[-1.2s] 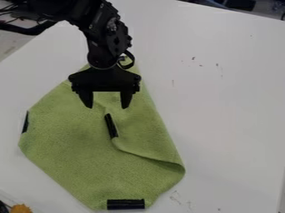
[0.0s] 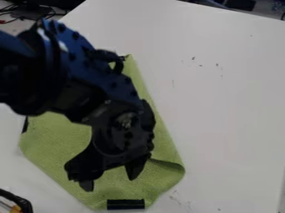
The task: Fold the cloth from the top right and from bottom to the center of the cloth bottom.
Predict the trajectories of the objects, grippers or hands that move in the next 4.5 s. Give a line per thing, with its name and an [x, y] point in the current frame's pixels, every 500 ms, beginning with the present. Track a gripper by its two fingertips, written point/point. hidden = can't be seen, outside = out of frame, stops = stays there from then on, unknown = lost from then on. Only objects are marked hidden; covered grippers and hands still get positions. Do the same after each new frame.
green cloth with black tape: [102, 137] [102, 137] [102, 137] [102, 136] [102, 135] [105, 119] [106, 109] [106, 107] stops
black robot gripper: [89, 191]/[132, 180] [100, 208]/[143, 197] [111, 211]/[148, 210] [117, 211]/[133, 211] [127, 208]/[137, 205] [142, 160]/[151, 158] [139, 118]/[148, 118] [129, 113]/[152, 112] [126, 105]/[160, 103] [142, 92]/[175, 91]

